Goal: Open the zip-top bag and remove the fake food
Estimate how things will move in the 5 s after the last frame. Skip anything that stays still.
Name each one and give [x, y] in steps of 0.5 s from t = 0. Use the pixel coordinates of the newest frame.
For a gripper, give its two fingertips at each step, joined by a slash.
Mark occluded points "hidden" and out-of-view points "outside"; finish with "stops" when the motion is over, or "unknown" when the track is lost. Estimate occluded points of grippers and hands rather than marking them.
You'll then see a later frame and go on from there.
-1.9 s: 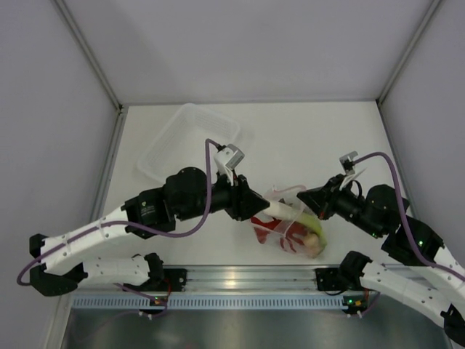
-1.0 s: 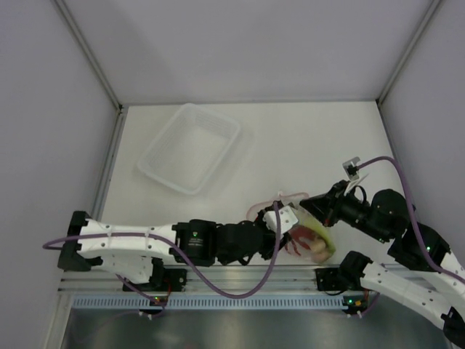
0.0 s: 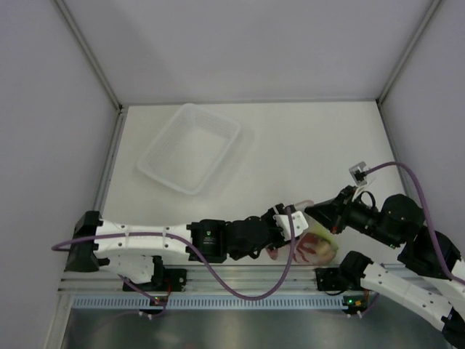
clear zip-top bag: [303, 233] [308, 236] [314, 237] [316, 236] [312, 232] [316, 226] [320, 219] [321, 212] [319, 214] [313, 214] [311, 214]
green toy celery: [311, 228] [317, 232] [322, 233] [322, 231] [319, 226] [321, 220] [305, 202] [276, 176] [212, 133] [192, 128] [188, 133]
red toy lobster: [299, 242] [305, 245] [310, 246] [312, 245] [308, 240] [313, 232] [318, 225] [320, 218] [322, 222] [315, 220] [314, 221]
cream toy garlic: [323, 248] [329, 248] [334, 247] [336, 245] [333, 241] [338, 235] [342, 230] [344, 226] [348, 228] [342, 229] [341, 230]
tan toy egg: [328, 256] [334, 257] [340, 255] [341, 254] [340, 250] [346, 242] [351, 237] [352, 233] [357, 236] [352, 237] [351, 237]
robot's left gripper: [289, 215]/[296, 228] [288, 218]/[294, 234] [287, 221]/[292, 239] [291, 232]/[291, 232] [288, 227]/[288, 227] [292, 224]/[292, 225] [270, 213]/[270, 213] [230, 192]/[230, 192] [198, 150]/[199, 150] [182, 147]/[182, 147] [174, 154]/[175, 154]
robot's right gripper: [305, 208]/[305, 208] [307, 210]/[307, 210] [305, 212]/[305, 212] [306, 211]/[306, 211] [307, 207]/[307, 207] [302, 205]/[302, 205] [309, 197]/[309, 197] [317, 191]/[317, 191] [317, 190]/[317, 190] [306, 189]/[306, 189] [301, 191]/[301, 191]

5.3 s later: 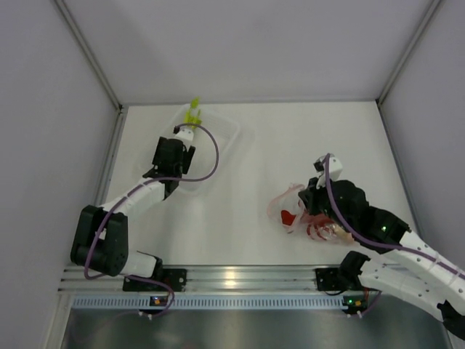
clear zip-top bag: [310, 214] [308, 215] [301, 213] [295, 215] [290, 216] [285, 218] [286, 220] [292, 221] [296, 222] [300, 222] [301, 223]
red toy lobster: [313, 221] [310, 221] [302, 217] [294, 219] [288, 221] [284, 223] [285, 226] [290, 226] [294, 226] [297, 227] [298, 228]
cream toy garlic: [340, 230] [338, 230] [328, 228] [317, 229] [310, 232] [307, 234] [308, 235] [313, 233] [316, 232] [320, 230] [320, 229]
tan toy egg: [349, 238] [347, 238] [338, 236] [327, 237] [318, 238] [314, 241] [315, 241] [322, 237] [327, 235] [331, 233] [333, 232]
robot's left gripper: [162, 155]/[180, 160] [162, 125]/[189, 129] [208, 139]/[232, 145] [258, 194]/[275, 212] [266, 198]/[272, 205] [268, 205]/[275, 215] [268, 214]/[276, 231] [269, 216]/[278, 235] [275, 225]/[280, 236] [279, 231]/[284, 242] [277, 231]/[283, 239]
robot's right gripper: [300, 192]/[300, 192] [295, 192]/[295, 192] [286, 188]/[286, 188] [274, 187]/[274, 187] [275, 190]/[275, 190] [273, 194]/[273, 194] [278, 195]/[278, 195] [283, 198]/[284, 198] [290, 200]/[290, 200] [292, 202]/[292, 202] [288, 200]/[288, 200]

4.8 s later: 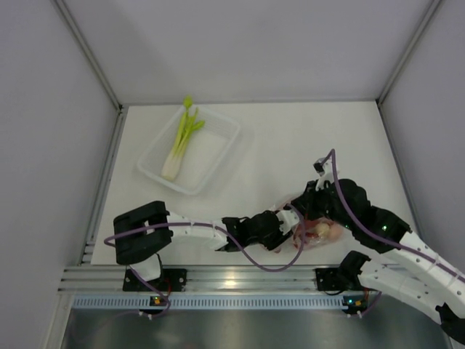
clear zip-top bag: [303, 222] [298, 223] [295, 224] [290, 222] [288, 216] [287, 213] [284, 215] [279, 211] [281, 206] [278, 213] [282, 210]
red toy lobster: [299, 228] [296, 228] [293, 228] [289, 224] [287, 217] [283, 217] [281, 219] [275, 216] [279, 211] [280, 216] [284, 207]
cream toy garlic: [322, 230] [317, 229] [316, 229] hidden hidden hidden hidden [282, 180] [285, 175] [282, 188] hidden
tan toy egg: [334, 232] [329, 231] [326, 234] [323, 225] hidden hidden hidden hidden [293, 174] hidden [312, 190]
robot's left gripper: [280, 232]/[285, 241] [275, 231]/[280, 239] [272, 232]/[278, 241] [268, 227]/[274, 235] [270, 219]/[278, 226] [269, 224]/[278, 231] [267, 233]/[275, 239] [259, 228]/[267, 234] [265, 225]/[274, 231] [264, 227]/[271, 233] [267, 215]/[275, 221]
robot's right gripper: [291, 202]/[291, 202] [282, 196]/[282, 196] [286, 194]/[286, 194] [275, 200]/[275, 200] [280, 195]/[280, 195] [280, 192]/[280, 192] [281, 198]/[281, 198] [276, 197]/[276, 197] [282, 192]/[282, 192] [277, 201]/[277, 201] [270, 209]/[271, 209]

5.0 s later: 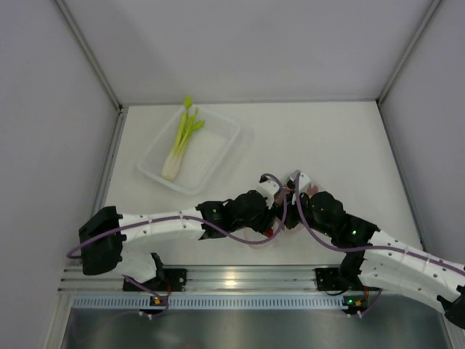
clear zip-top bag: [282, 209] [280, 211] [271, 209] [263, 206] [262, 206] [264, 205] [263, 206] [259, 205] [257, 205] [259, 205] [261, 203]
red toy lobster: [285, 207] [279, 209] [269, 206] [264, 202] [262, 203] [259, 206] [257, 205] stops
robot's left gripper: [267, 215]/[275, 221] [266, 220]/[274, 225] [257, 220]/[266, 226] [249, 209]/[258, 213] [252, 214]/[261, 217] [245, 219]/[253, 223] [240, 215]/[249, 218] [240, 213]/[249, 217] [244, 206]/[254, 208] [256, 211]/[265, 213] [244, 211]/[253, 213]
robot's right gripper: [270, 209]/[271, 209] [278, 201]/[278, 201] [278, 199]/[278, 199] [268, 205]/[268, 205] [275, 199]/[275, 199] [278, 197]/[278, 197] [279, 195]/[279, 195] [276, 190]/[276, 190] [274, 195]/[274, 195] [277, 193]/[277, 193] [281, 194]/[281, 194]

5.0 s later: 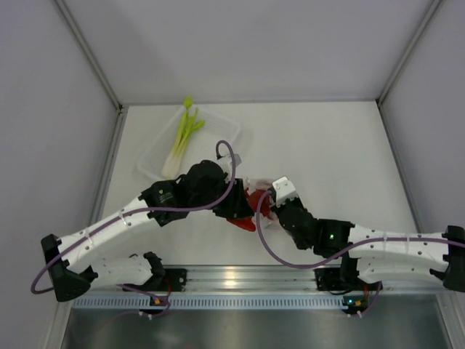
clear zip-top bag: [261, 204] [258, 199] [260, 197] [262, 195] [262, 193] [265, 192] [268, 193] [269, 194] [270, 194] [275, 194] [275, 190]
red toy lobster: [256, 203] [252, 198] [255, 195] [255, 194] [252, 190] [255, 188] [260, 189] [263, 190] [265, 190] [268, 193] [265, 190]
cream toy garlic: hidden hidden hidden hidden [275, 207] [276, 207] [277, 207] [278, 207] [280, 207] [287, 210] [290, 208]
tan toy egg: hidden hidden hidden hidden [281, 214] [283, 215] [286, 215] [287, 213] [288, 212] hidden [298, 212]
grey toy fish: hidden hidden hidden [264, 207] [262, 204] [263, 201] [266, 202] [269, 202] [272, 202] [276, 202] [276, 198]
robot's left gripper: [245, 212]/[253, 213] [233, 209]/[241, 209] [241, 209]/[247, 207] [245, 213]/[251, 210] [236, 204]/[242, 200] [239, 202]/[244, 199] [248, 209]/[254, 206] [252, 203]/[258, 198] [254, 204]/[260, 198] [258, 207]/[263, 200] [249, 208]/[253, 202]
robot's right gripper: [281, 194]/[281, 194] [281, 193]/[281, 193] [277, 190]/[277, 190] [281, 187]/[282, 187] [282, 183]/[282, 183] [282, 177]/[282, 177] [285, 173]/[285, 173] [282, 178]/[282, 178] [285, 176]/[285, 176] [288, 181]/[288, 181] [291, 177]/[292, 177]

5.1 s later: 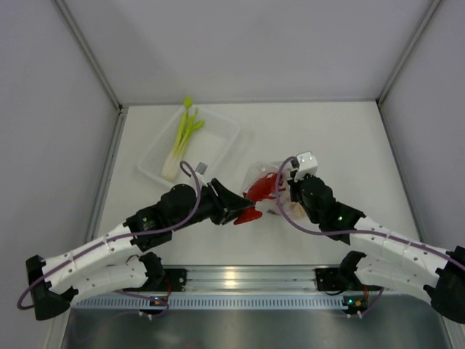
clear zip-top bag: [275, 190] [284, 180] [293, 182] [285, 186] [289, 188] [290, 188] [290, 188] [289, 189] [289, 191] [290, 192] [291, 194]
red toy lobster: [264, 190] [259, 187] [247, 178] [211, 144] [205, 130] [201, 140] [198, 151] [194, 156] stops
cream toy garlic: [291, 207] [295, 196] [299, 198] hidden hidden hidden hidden hidden hidden hidden [307, 208]
tan toy egg: [298, 212] [304, 201] [307, 203] [310, 203] [315, 205] [317, 206] [318, 205] [318, 205] [318, 205] [318, 206] [319, 208]
grey toy fish: [275, 198] [282, 188] [288, 182] [289, 179] [290, 180] [291, 180] [291, 180] [291, 181] [291, 181] [291, 183] [290, 186]
robot's left gripper: [249, 208]/[253, 203] [241, 209]/[244, 205] [231, 199]/[236, 200] [207, 170]/[217, 171] [199, 154]/[209, 158] [192, 156]/[201, 161] [185, 158]/[203, 168] [178, 142]/[204, 148] [212, 162]/[237, 167] [251, 199]/[267, 203] [275, 203]/[278, 204]
robot's right gripper: [291, 177]/[291, 177] [296, 168]/[296, 168] [293, 176]/[293, 176] [301, 180]/[301, 180] [306, 181]/[306, 181] [306, 180]/[307, 180] [307, 179]/[307, 179] [305, 181]/[305, 181] [300, 184]/[300, 184] [298, 184]/[299, 184] [290, 183]/[290, 183]

